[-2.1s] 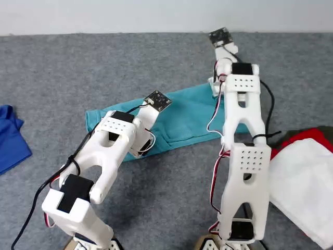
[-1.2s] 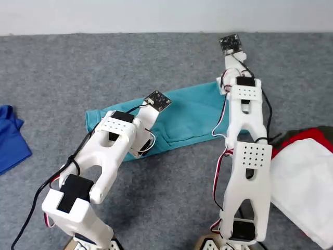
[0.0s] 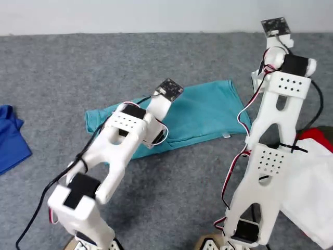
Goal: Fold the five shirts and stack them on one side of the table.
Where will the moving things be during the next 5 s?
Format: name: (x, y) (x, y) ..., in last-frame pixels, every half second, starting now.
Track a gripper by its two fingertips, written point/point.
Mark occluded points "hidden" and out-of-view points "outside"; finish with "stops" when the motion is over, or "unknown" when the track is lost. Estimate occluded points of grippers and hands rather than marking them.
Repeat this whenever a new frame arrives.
teal shirt: (168, 121) (168, 121) (168, 121) (168, 121) (167, 121) (165, 120) (162, 120) (162, 120) (159, 121) (142, 126) (131, 127)
left gripper: (152, 135)/(157, 139) (151, 126)/(156, 129) (149, 121)/(155, 124) (142, 116)/(148, 119) (133, 113)/(138, 116) (137, 121)/(143, 124) (158, 136)/(163, 139) (153, 130)/(158, 133) (136, 114)/(142, 116) (72, 124)/(79, 123) (69, 149)/(75, 148)
right gripper: (252, 96)/(262, 96) (250, 99)/(261, 99) (244, 105)/(257, 104) (232, 110)/(246, 109) (221, 113)/(232, 111) (219, 107)/(224, 106) (213, 106)/(218, 104) (212, 105)/(217, 103) (207, 100)/(212, 98) (158, 108)/(163, 106) (125, 123)/(130, 120)

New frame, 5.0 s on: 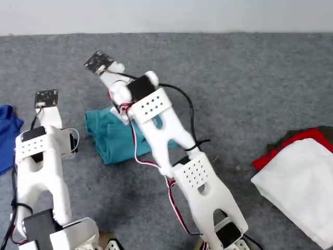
left gripper: (69, 149)/(75, 148) (58, 152)/(63, 150) (46, 154)/(52, 152) (42, 155)/(47, 153) stops
right gripper: (125, 123)/(130, 120) (121, 123)/(128, 118) (117, 124)/(127, 117) (120, 128)/(130, 120) (118, 134)/(128, 126) (103, 141)/(112, 131) (102, 140)/(109, 133) (109, 140)/(112, 136) (99, 150)/(103, 146) (99, 150)/(103, 146) (98, 164)/(104, 158)

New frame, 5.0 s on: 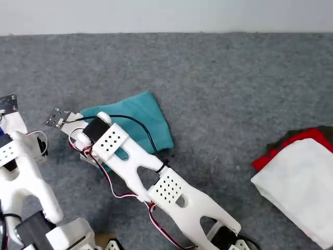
teal shirt: (127, 132) (126, 132) (126, 132) (126, 132) (149, 118) (183, 112) (224, 122) (266, 143) (289, 168) (299, 178) (301, 181)
left gripper: (42, 155)/(47, 153) (42, 155)/(47, 153) (42, 155)/(47, 153) (42, 156)/(48, 154) (43, 156)/(48, 154) (44, 156)/(49, 154) (47, 155)/(52, 153) stops
right gripper: (98, 164)/(104, 158) (127, 128)/(138, 121) (137, 130)/(149, 122) (143, 129)/(149, 124) (167, 114)/(172, 111) (202, 106)/(207, 105) (244, 115)/(249, 116) (290, 136)/(295, 139) (323, 172)/(326, 176) outside outside

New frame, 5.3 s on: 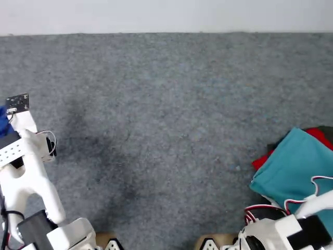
royal blue shirt: (7, 140) (7, 140) (7, 140) (7, 140) (7, 139) (19, 118) (58, 112) (104, 110) (150, 109) (203, 148) (199, 164)
left gripper: (49, 155)/(54, 153) (42, 157)/(49, 153) (10, 148)/(19, 140) outside outside (48, 82)/(54, 81) (74, 84)/(80, 84) (107, 87)/(113, 88) (139, 90)/(146, 92) (204, 124)/(219, 130) (165, 114)/(183, 121)
right gripper: outside outside (320, 168)/(327, 175) (307, 163)/(315, 172) (304, 162)/(312, 171) (301, 164)/(310, 173) (300, 165)/(309, 173) stops

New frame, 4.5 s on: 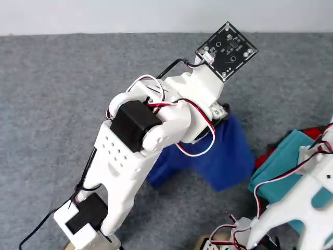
royal blue shirt: (203, 148) (199, 164) (199, 164) (199, 164) (199, 164) (199, 164) (178, 157) (169, 155) (164, 154) (162, 149) (155, 130)
left gripper: (204, 124)/(219, 130) (165, 114)/(183, 121) (139, 158)/(152, 165) (137, 167)/(150, 174) (143, 168)/(154, 175) (148, 170)/(153, 174) (91, 130)/(96, 130) (71, 124)/(76, 124) (66, 129)/(71, 128) (66, 130)/(72, 129) (68, 135)/(73, 134)
right gripper: (299, 166)/(307, 174) (299, 166)/(307, 174) (284, 165)/(295, 171) (278, 164)/(290, 170) (275, 163)/(287, 168) (275, 162)/(286, 168) (275, 162)/(286, 168) (237, 172)/(249, 171) (199, 181)/(210, 174) (197, 160)/(202, 157) (188, 108)/(195, 105)

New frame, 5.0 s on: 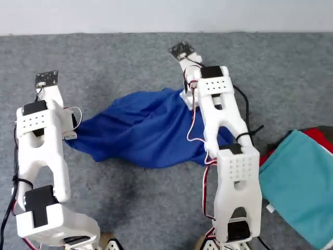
royal blue shirt: (155, 130) (155, 130) (154, 128) (151, 108) (158, 108) (158, 107) (158, 106) (158, 107) (160, 108) stops
left gripper: (68, 135)/(73, 134) (68, 135)/(73, 134) (68, 136)/(73, 135) (72, 144)/(78, 143) (94, 148)/(99, 149) stops
right gripper: (188, 108)/(195, 105) (182, 113)/(194, 108) (177, 133)/(186, 129) (184, 102)/(191, 99) (177, 118)/(190, 113) (198, 122)/(210, 118) (195, 123)/(202, 121) (196, 113)/(202, 110) (198, 100)/(211, 95) (181, 114)/(193, 108) (167, 124)/(178, 118)

